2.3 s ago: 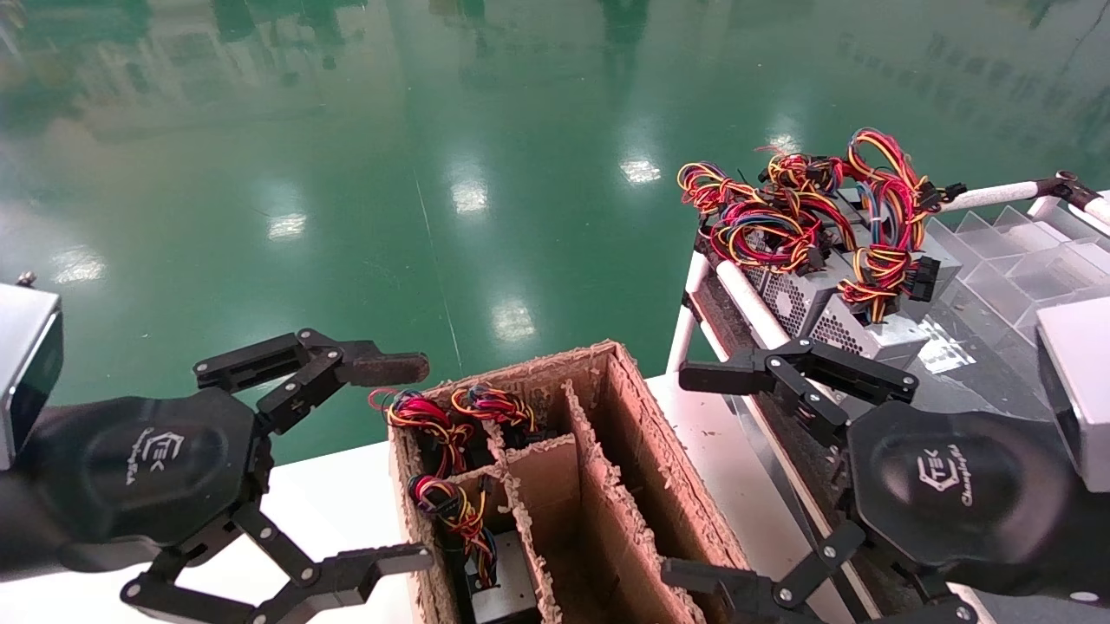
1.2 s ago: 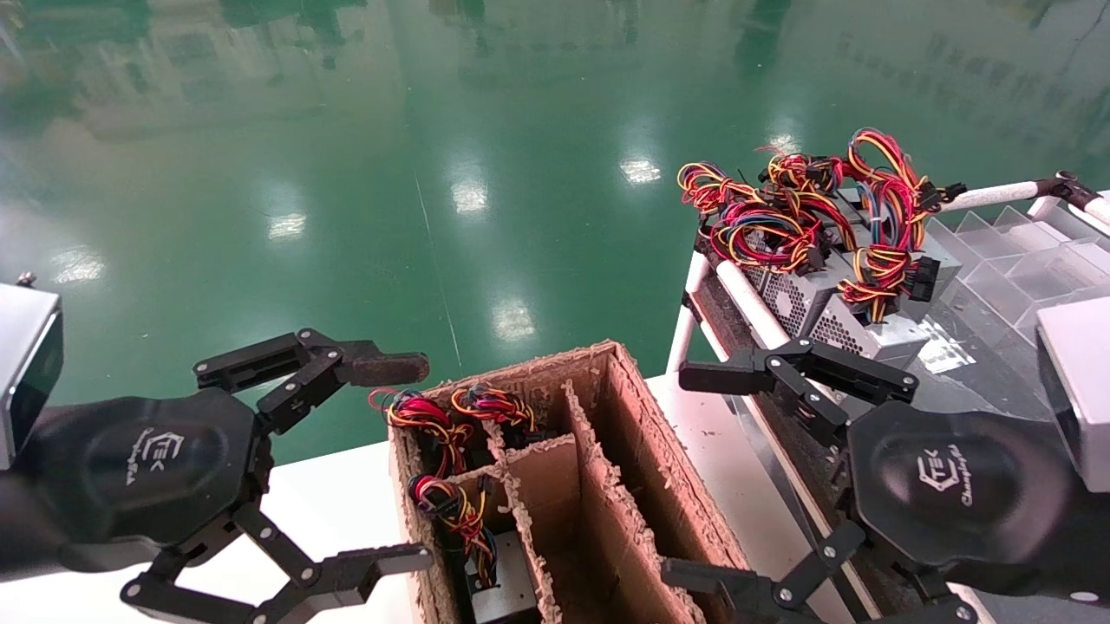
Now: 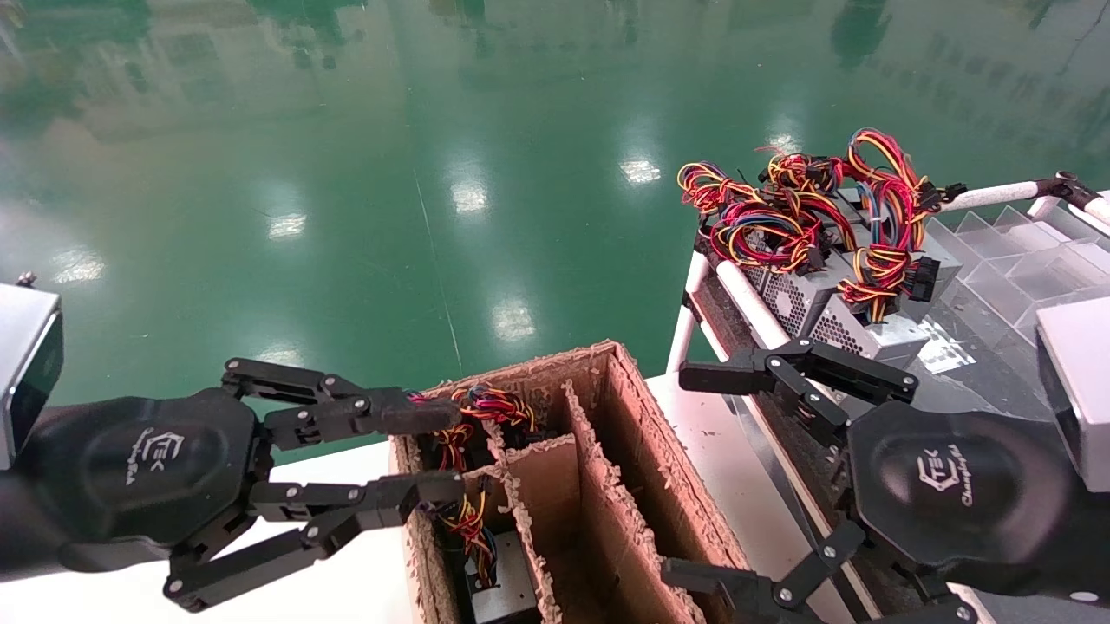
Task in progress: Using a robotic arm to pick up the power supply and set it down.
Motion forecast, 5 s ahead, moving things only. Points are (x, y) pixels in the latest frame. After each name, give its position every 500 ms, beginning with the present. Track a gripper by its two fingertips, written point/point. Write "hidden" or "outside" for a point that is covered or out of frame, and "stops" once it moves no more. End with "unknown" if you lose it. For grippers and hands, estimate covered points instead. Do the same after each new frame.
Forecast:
grey power supply with coloured cables: (517, 442) (517, 442) (517, 442) (517, 442) (517, 442) (517, 442) (517, 442) (517, 442) (517, 440) (529, 421) (550, 393)
robot's left gripper: (455, 494)/(455, 411) (461, 461)/(461, 439) (461, 463)/(461, 438) (454, 497)/(454, 408) (434, 539)/(437, 378) (422, 559)/(427, 367) stops
robot's right gripper: (669, 570)/(678, 412) (669, 569)/(678, 412) (646, 520)/(666, 394) (607, 458)/(640, 369) (542, 447)/(578, 372) (488, 434)/(524, 364) (482, 432)/(516, 364) (475, 428)/(502, 375) (478, 422)/(491, 397) (487, 386)/(493, 376) (521, 296)/(528, 288)

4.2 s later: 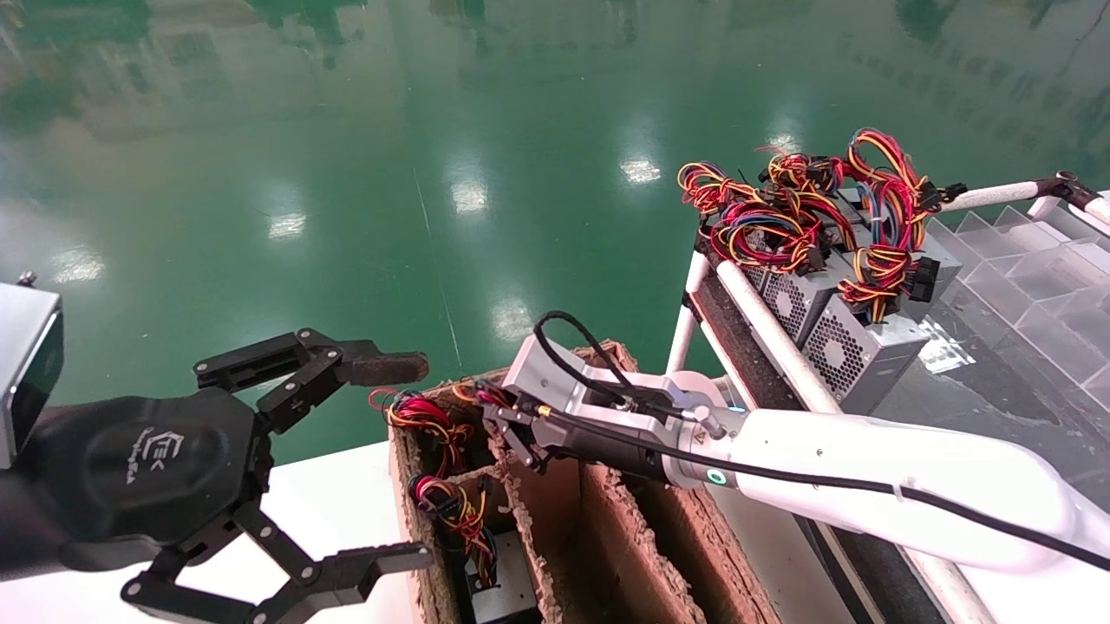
grey power supply with coloured cables: (517, 439) (538, 410) (558, 381) (591, 253) (716, 114) (967, 127) hidden hidden hidden (952, 341) (928, 328)
robot's right gripper: (481, 414)/(490, 398) (497, 354)/(503, 345) (536, 247)/(544, 239) (606, 55)/(616, 46) outside outside outside outside (1067, 192)/(1077, 185) (987, 197)/(996, 191) (939, 188)/(947, 182)

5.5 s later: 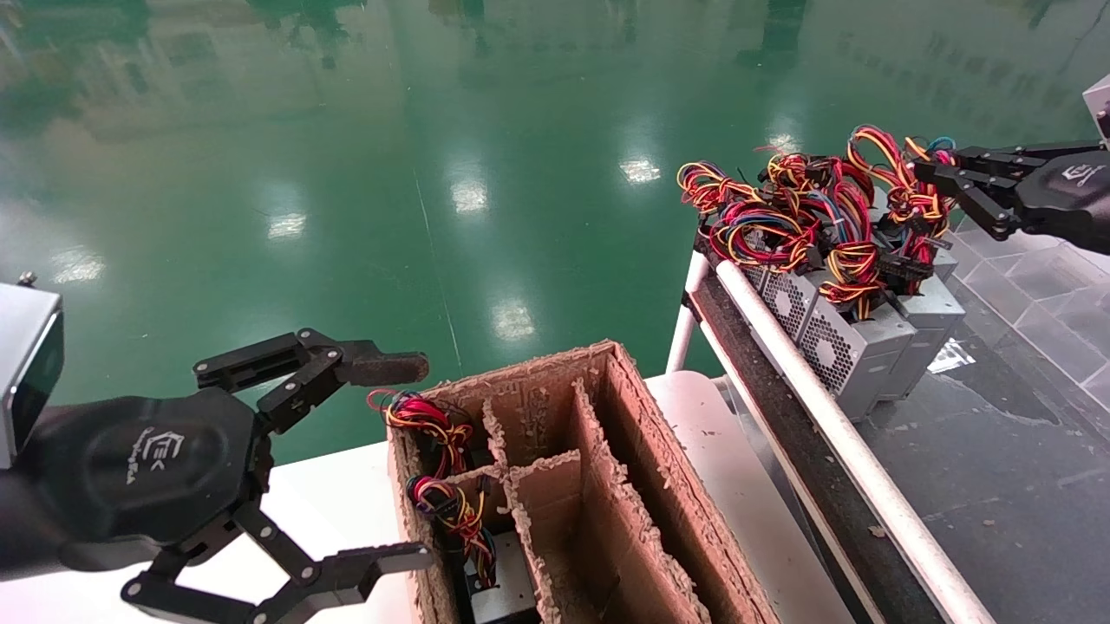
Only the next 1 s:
robot's right gripper: (918, 182)/(926, 176) (925, 189)/(936, 181) (946, 153)/(973, 136)

